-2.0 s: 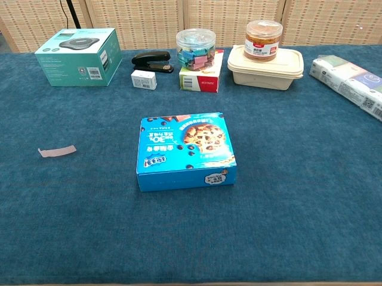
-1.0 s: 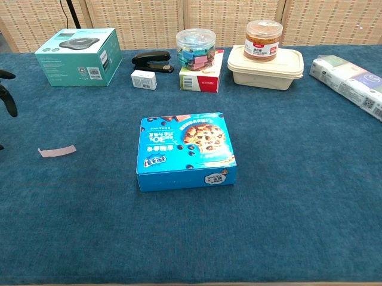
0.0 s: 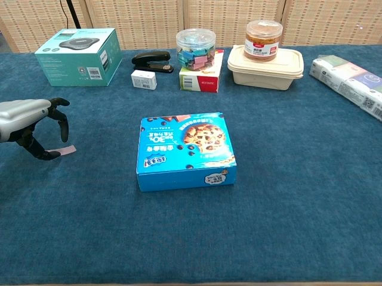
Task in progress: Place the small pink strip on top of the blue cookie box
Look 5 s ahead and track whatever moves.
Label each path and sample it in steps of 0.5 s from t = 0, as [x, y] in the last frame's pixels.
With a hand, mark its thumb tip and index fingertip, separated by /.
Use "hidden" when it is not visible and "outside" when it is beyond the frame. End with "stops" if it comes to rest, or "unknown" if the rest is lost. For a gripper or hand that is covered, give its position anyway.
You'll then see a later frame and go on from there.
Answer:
small pink strip: [58, 152] [58, 152] [58, 150] [61, 143] [79, 124] [111, 116] [146, 130] [168, 139] [171, 154] stops
left robot hand: [59, 154]/[64, 141] [61, 152]/[64, 144] [60, 152]/[61, 147] [63, 146]/[64, 143] [80, 127]/[81, 124] [108, 122]/[111, 119] [141, 136]/[145, 133] [165, 145]/[167, 142] [156, 139]/[195, 89] [85, 98]/[116, 23] outside

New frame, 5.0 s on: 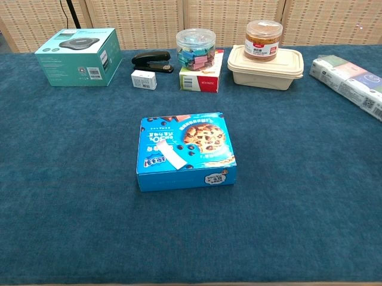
right robot hand: outside [336, 112]/[296, 100] [221, 102]/[185, 120] [183, 120]/[155, 136] [180, 131]/[156, 146] [181, 131]/[158, 146] [179, 130]/[157, 144] [175, 130]/[154, 145] [173, 134]/[152, 148] [180, 132]/[159, 147] [173, 135]/[154, 151]

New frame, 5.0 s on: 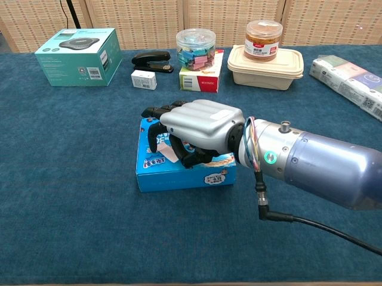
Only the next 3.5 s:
right robot hand: [173, 135]/[154, 151] [181, 130]/[161, 146] [175, 138]/[156, 153] [183, 131]/[164, 147] [179, 114]/[161, 130] [229, 89]/[200, 63] [293, 117]/[258, 33] outside

